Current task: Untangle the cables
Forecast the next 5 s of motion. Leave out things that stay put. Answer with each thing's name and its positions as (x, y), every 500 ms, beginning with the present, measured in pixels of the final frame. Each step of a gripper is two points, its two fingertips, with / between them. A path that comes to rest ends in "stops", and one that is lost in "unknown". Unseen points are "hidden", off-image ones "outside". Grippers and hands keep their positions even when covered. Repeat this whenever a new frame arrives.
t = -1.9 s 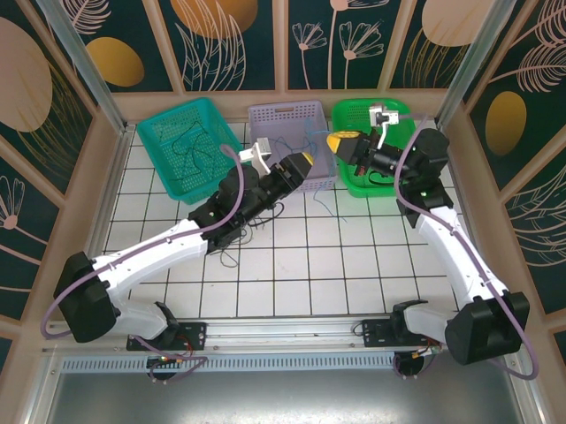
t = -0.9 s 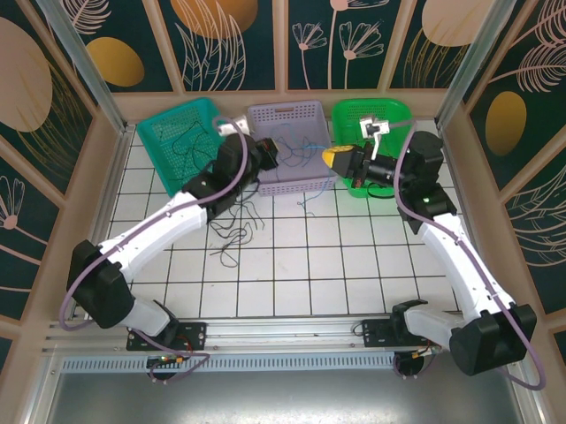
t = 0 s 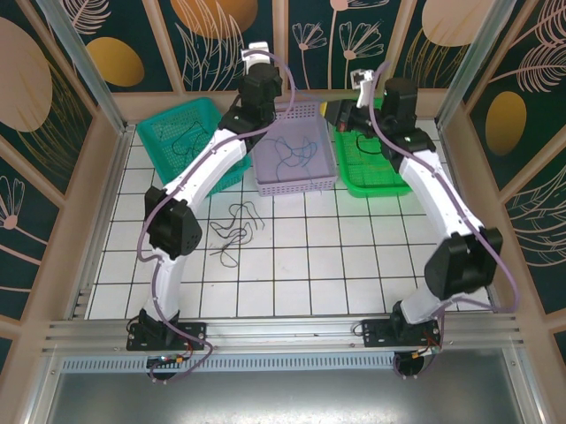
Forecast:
black cable: (236, 232) (236, 232) (236, 232) (236, 232) (236, 232) (236, 232) (240, 233) (259, 236) (279, 239) (285, 242) (286, 243)
black cable: (233, 230) (233, 230) (233, 230) (233, 230) (233, 230) (233, 230) (237, 231) (254, 237) (275, 241) (282, 244) (283, 245)
robot's left gripper: (253, 64)/(254, 64) (248, 85)/(256, 84) (230, 119)/(260, 114) (212, 166)/(236, 154) (204, 229)/(220, 217) (207, 239)/(222, 227) (209, 232)/(218, 225) (243, 225)/(244, 224) (266, 223)/(267, 223) (272, 226)/(272, 226) (273, 226)/(274, 226)
robot's right gripper: (322, 107)/(322, 107) (313, 112)/(313, 112) (314, 125)/(314, 125) (289, 125)/(300, 129) (286, 180)/(297, 183) (266, 221)/(277, 224) (264, 222)/(274, 226) (283, 211)/(292, 218) (289, 217)/(295, 227) (296, 226)/(300, 231) (295, 226)/(299, 231)

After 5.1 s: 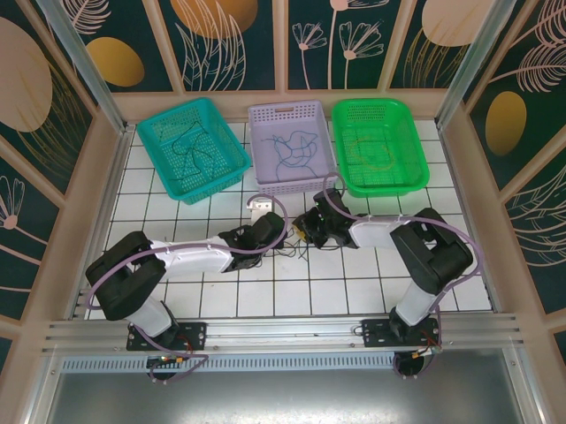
black cable: (286, 243) (286, 242) (299, 234) (306, 229) (308, 228) (314, 228) (315, 228) (317, 221) (320, 192) (342, 161) (382, 131)
black cable: (283, 245) (283, 245) (294, 237) (300, 231) (304, 228) (311, 226) (312, 225) (304, 224) (272, 224) (253, 233) (247, 235)
robot's left gripper: (273, 226)/(274, 226) (273, 226)/(274, 226) (278, 222)/(279, 222) (282, 214)/(283, 214) (248, 237)/(261, 233) (277, 240)/(293, 232) (289, 236)/(299, 224) (296, 229)/(296, 228) (252, 234)/(252, 234) (229, 251)/(229, 251) (228, 249)/(229, 249)
robot's right gripper: (295, 225)/(298, 231) (296, 226)/(296, 226) (310, 209)/(310, 209) (320, 204)/(320, 205) (323, 199)/(323, 199) (323, 201)/(323, 201) (324, 202)/(324, 202) (326, 199)/(326, 199) (378, 121)/(378, 121) (402, 65)/(402, 65) (426, 31)/(426, 31)

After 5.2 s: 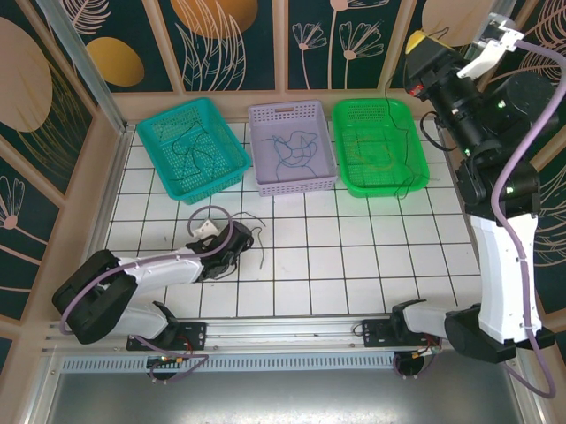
black cable: (403, 119) (322, 164) (312, 176) (303, 188) (294, 200) (293, 201) (293, 202) stops
robot's left gripper: (229, 247)/(238, 235) (248, 200)/(260, 188) (276, 148)/(289, 140) (290, 171)/(307, 164) (299, 179)/(313, 168) (305, 180)/(313, 171) (307, 180)/(311, 175) (299, 176)/(301, 173) (289, 200)/(296, 188) (298, 199)/(304, 185) (305, 194)/(305, 193)
robot's right gripper: (416, 36)/(416, 36) (364, 77)/(364, 77) (319, 152)/(319, 152) (311, 186)/(311, 186) (308, 190)/(308, 189) (306, 190)/(306, 190) (306, 191)/(306, 191) (307, 196)/(307, 196) (308, 200)/(308, 200) (306, 196)/(306, 196) (307, 194)/(307, 194)

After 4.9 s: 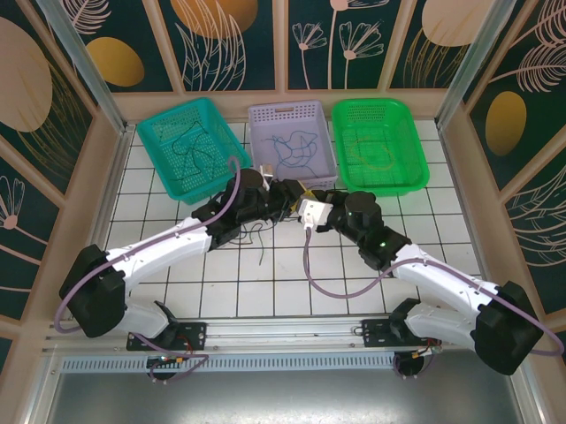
black cable: (292, 208) (293, 201) (296, 201) (300, 201) (304, 199) (307, 193) (305, 192) (301, 181) (297, 170) (292, 154) (288, 147)
robot's left gripper: (304, 196)/(306, 190) (299, 180)/(299, 180) (297, 178)/(297, 178) (303, 186)/(303, 186) (311, 187)/(311, 187) (301, 174)/(318, 177) (315, 165)/(325, 168) (312, 137)/(312, 137) (308, 113)/(308, 113) (303, 87)/(303, 87) (294, 78)/(294, 78)
robot's right gripper: (306, 194)/(306, 194) (298, 208)/(303, 198) (321, 186)/(334, 181) (319, 163)/(324, 177) (321, 157)/(321, 157) (325, 142)/(325, 143) (320, 147)/(321, 147) (359, 135)/(369, 145) (328, 229)/(338, 238) (299, 224)/(315, 226) (286, 221)/(297, 221)

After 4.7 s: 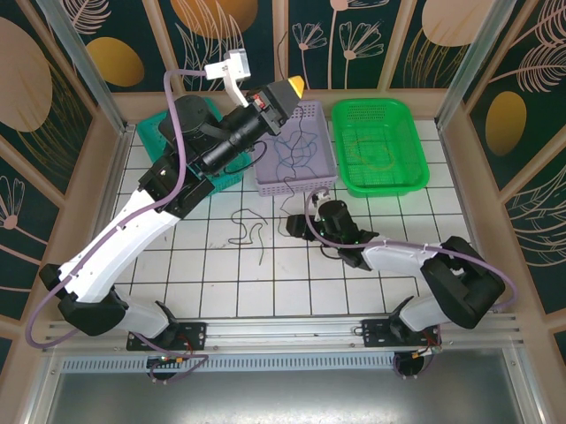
black cable: (290, 148) (281, 148) (246, 147) (200, 122) (186, 139) (186, 144) (187, 149) stops
black cable: (249, 231) (249, 231) (249, 231) (249, 231) (249, 231) (249, 231) (249, 231) (249, 230) (250, 228) (253, 231) (259, 242)
robot's left gripper: (298, 79)/(299, 79) (288, 74)/(288, 73) (202, 29)/(202, 28) (136, 36)/(136, 35) (163, 94)/(163, 94) (170, 126)/(183, 113) (171, 136)/(190, 116) (206, 180)/(221, 168) (212, 197)/(227, 186) (224, 201)/(239, 191) (240, 224)/(256, 216)
robot's right gripper: (289, 220)/(305, 220) (289, 219)/(293, 218) (287, 201)/(288, 201) (228, 143)/(229, 143) (207, 158)/(215, 158) (227, 129)/(241, 130) (263, 227)/(277, 228) (258, 247)/(268, 247) (257, 242)/(257, 242) (281, 227)/(281, 227) (286, 246)/(286, 245)

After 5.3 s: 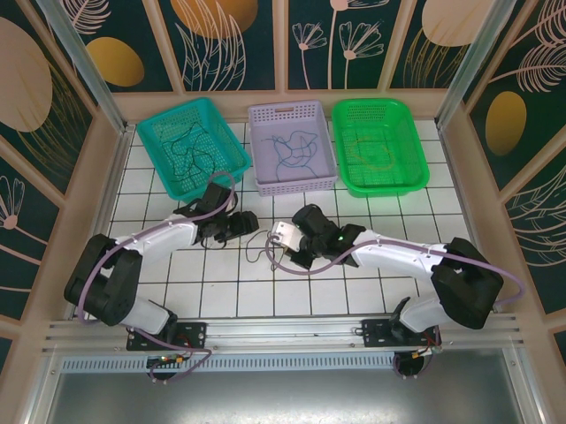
black cable: (263, 248) (261, 244) (260, 240) (243, 211) (216, 169) (208, 158) (203, 151) (201, 156) (199, 162) stops
robot's left gripper: (237, 232)/(255, 225) (248, 224)/(266, 226) (254, 232)/(256, 233) (233, 155)/(233, 155) (141, 85)/(142, 85) (135, 81)/(136, 81) (155, 93)/(155, 93) (154, 100)/(154, 100) (164, 119)/(166, 117) (153, 136)/(175, 120) (153, 147)/(178, 127)
robot's right gripper: (288, 248)/(288, 248) (287, 246)/(287, 246) (287, 246)/(287, 246) (287, 245)/(287, 244) (283, 246)/(283, 245) (277, 240)/(277, 240) (234, 170)/(234, 170) (211, 158)/(217, 156) (218, 137)/(233, 135) (246, 141)/(263, 140) (338, 138)/(363, 146)

